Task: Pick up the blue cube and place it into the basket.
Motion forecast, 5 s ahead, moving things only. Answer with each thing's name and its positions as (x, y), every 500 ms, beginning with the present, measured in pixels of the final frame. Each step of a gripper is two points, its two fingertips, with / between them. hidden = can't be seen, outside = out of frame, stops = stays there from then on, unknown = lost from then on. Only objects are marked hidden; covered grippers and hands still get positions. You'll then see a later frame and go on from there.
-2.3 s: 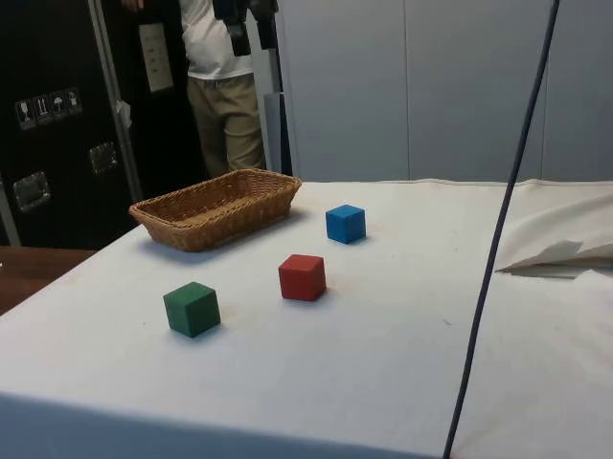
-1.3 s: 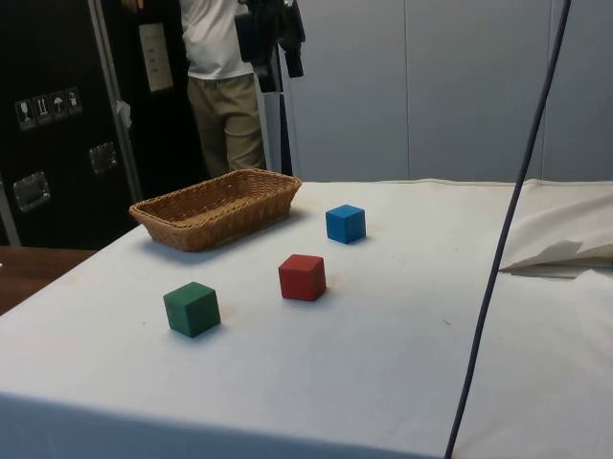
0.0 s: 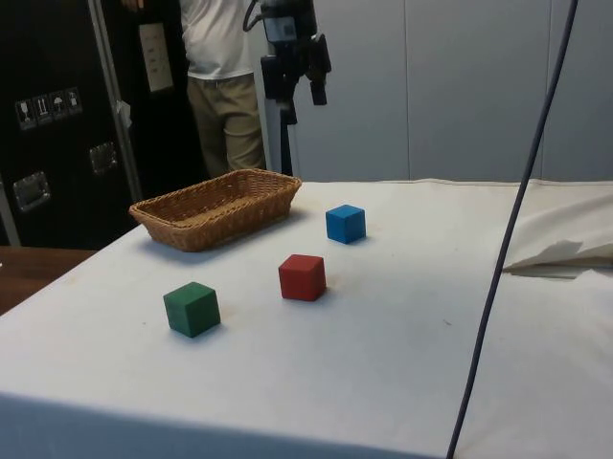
robot gripper: (289, 123)/(320, 103) (299, 138)/(330, 120) (312, 151)/(342, 133) (316, 162)/(348, 143) (318, 179)/(351, 159) (322, 200)/(355, 180) (329, 212)/(362, 192) (331, 217)/(364, 197) (328, 224)/(360, 204) (329, 231)/(362, 211) (334, 232)/(359, 214)

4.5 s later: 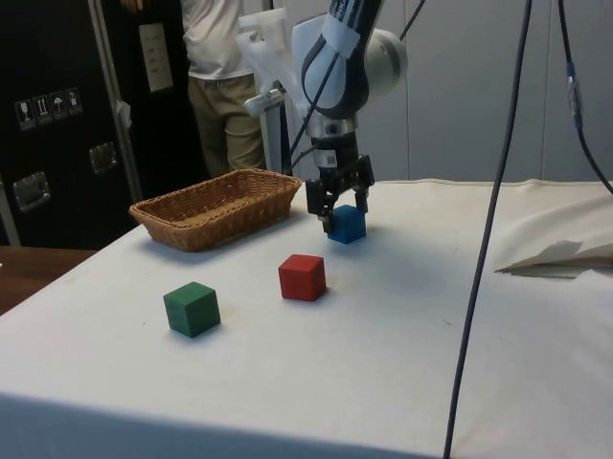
blue cube: (346, 224) (348, 223) (346, 214) (339, 192) (332, 167) (317, 146) (295, 134) (274, 132) (252, 135) (236, 144) (225, 156)
robot gripper: (329, 231)/(362, 211) (334, 232)/(359, 214) (333, 225)/(355, 208) (327, 203)/(349, 186) (320, 178)/(341, 161) (305, 157)/(327, 140) (283, 145)/(304, 128) (260, 143)/(281, 126) (239, 145)/(260, 128) (223, 155)/(243, 138) (213, 167)/(234, 150)

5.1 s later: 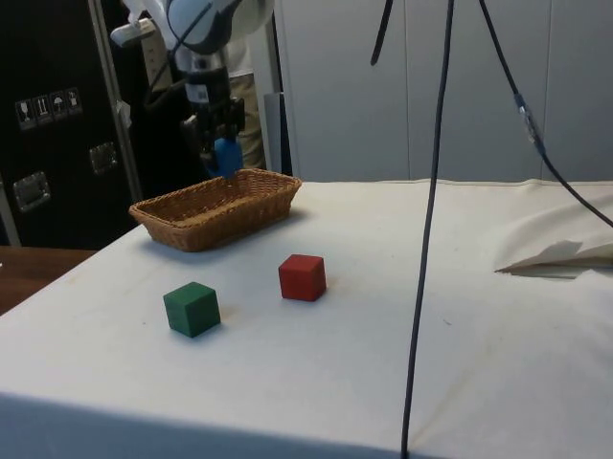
blue cube: (223, 159) (228, 177) (224, 183) (221, 189) (220, 195) (220, 201) stops
robot gripper: (212, 169)/(232, 152) (217, 187)/(237, 170) (213, 193)/(232, 176) (209, 199)/(231, 181) (205, 202)/(233, 184) (201, 206)/(235, 186) (197, 196)/(234, 176) (195, 177)/(232, 157) (193, 156)/(231, 137) (193, 134)/(230, 116) (193, 117)/(230, 99)

